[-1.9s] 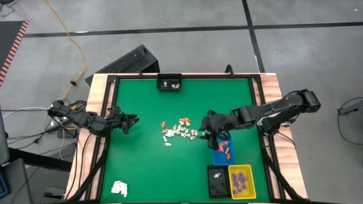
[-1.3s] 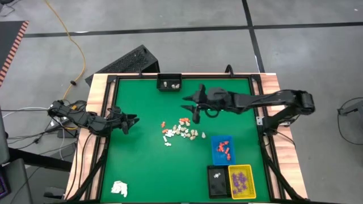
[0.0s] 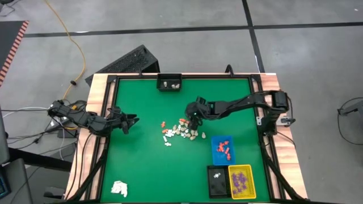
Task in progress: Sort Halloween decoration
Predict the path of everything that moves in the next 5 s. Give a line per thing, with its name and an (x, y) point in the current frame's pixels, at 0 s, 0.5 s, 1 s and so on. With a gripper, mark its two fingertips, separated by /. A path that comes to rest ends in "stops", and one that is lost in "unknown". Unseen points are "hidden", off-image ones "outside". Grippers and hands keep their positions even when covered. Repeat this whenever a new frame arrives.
orange toy piece: (187, 121) (187, 121) hidden hidden (185, 121) (185, 120) hidden (203, 126) (219, 139) (219, 141) (220, 144)
robot's right gripper: (187, 117)/(189, 111) (189, 125)/(191, 119) (191, 126)/(192, 120) (189, 124)/(190, 119) (189, 124)/(190, 119) (189, 122)/(190, 121) (193, 118)/(193, 118) (204, 128)/(204, 128) (222, 143)/(222, 142) (226, 143)/(226, 143) (226, 145)/(228, 142)

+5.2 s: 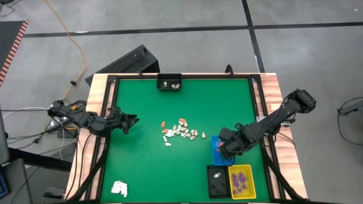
orange toy piece: (163, 124) (163, 124) (163, 124) (163, 124) (163, 124) (163, 124) (163, 124) (163, 124) (162, 123) (163, 117) (180, 111)
robot's right gripper: (226, 145)/(229, 140) (224, 143)/(227, 138) (204, 134)/(205, 128) (192, 128)/(194, 122) (175, 129)/(175, 123) (161, 128)/(162, 121) (161, 126)/(163, 118) (163, 127)/(165, 120) (164, 124)/(165, 122) (162, 117)/(163, 116) (178, 110)/(178, 109)

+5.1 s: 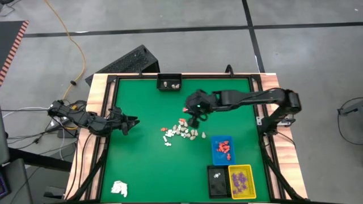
orange toy piece: (185, 110) hidden hidden hidden hidden hidden hidden hidden hidden hidden (220, 159)
robot's right gripper: (186, 111)/(186, 110) (216, 133)/(217, 132) (228, 150)/(228, 149) (229, 151)/(229, 149) (227, 151)/(228, 149) (227, 151)/(229, 145) (224, 152)/(227, 146) (223, 166)/(224, 160) (224, 151)/(226, 145) (221, 150)/(223, 140) (189, 138)/(191, 128)

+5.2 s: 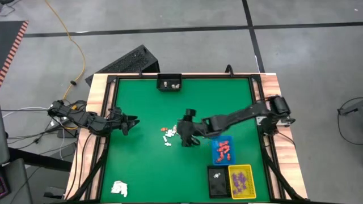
orange toy piece: (164, 129) (164, 129) (164, 129) (163, 126) (164, 118) (166, 111) hidden hidden hidden (220, 148) (219, 147)
robot's right gripper: (177, 131)/(179, 121) (163, 134)/(163, 125) (166, 131)/(167, 123) (167, 126)/(168, 125) (164, 119)/(164, 119) (177, 110)/(177, 110) (206, 121)/(206, 121) (224, 137)/(224, 137) (227, 149)/(227, 148) (226, 150)/(228, 146) (218, 149)/(219, 146)

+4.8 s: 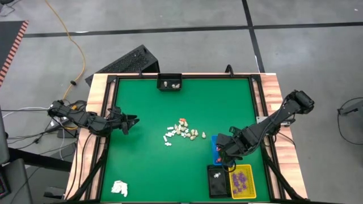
robot's right gripper: (223, 151)/(224, 147) (211, 148)/(211, 144) (194, 140)/(194, 135) (191, 132)/(191, 128) (194, 125)/(194, 121) (200, 121)/(200, 116) (204, 121)/(204, 117) stops

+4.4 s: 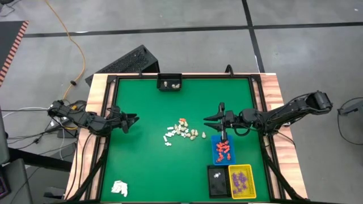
robot's right gripper: (204, 123)/(204, 119) (204, 123)/(204, 120) (204, 123)/(204, 119) (204, 123)/(204, 118) (205, 122)/(205, 115) (205, 122)/(205, 116) (191, 126)/(191, 120) (179, 125)/(181, 120) (176, 128)/(177, 123) (173, 126)/(174, 121) (173, 126)/(174, 121)

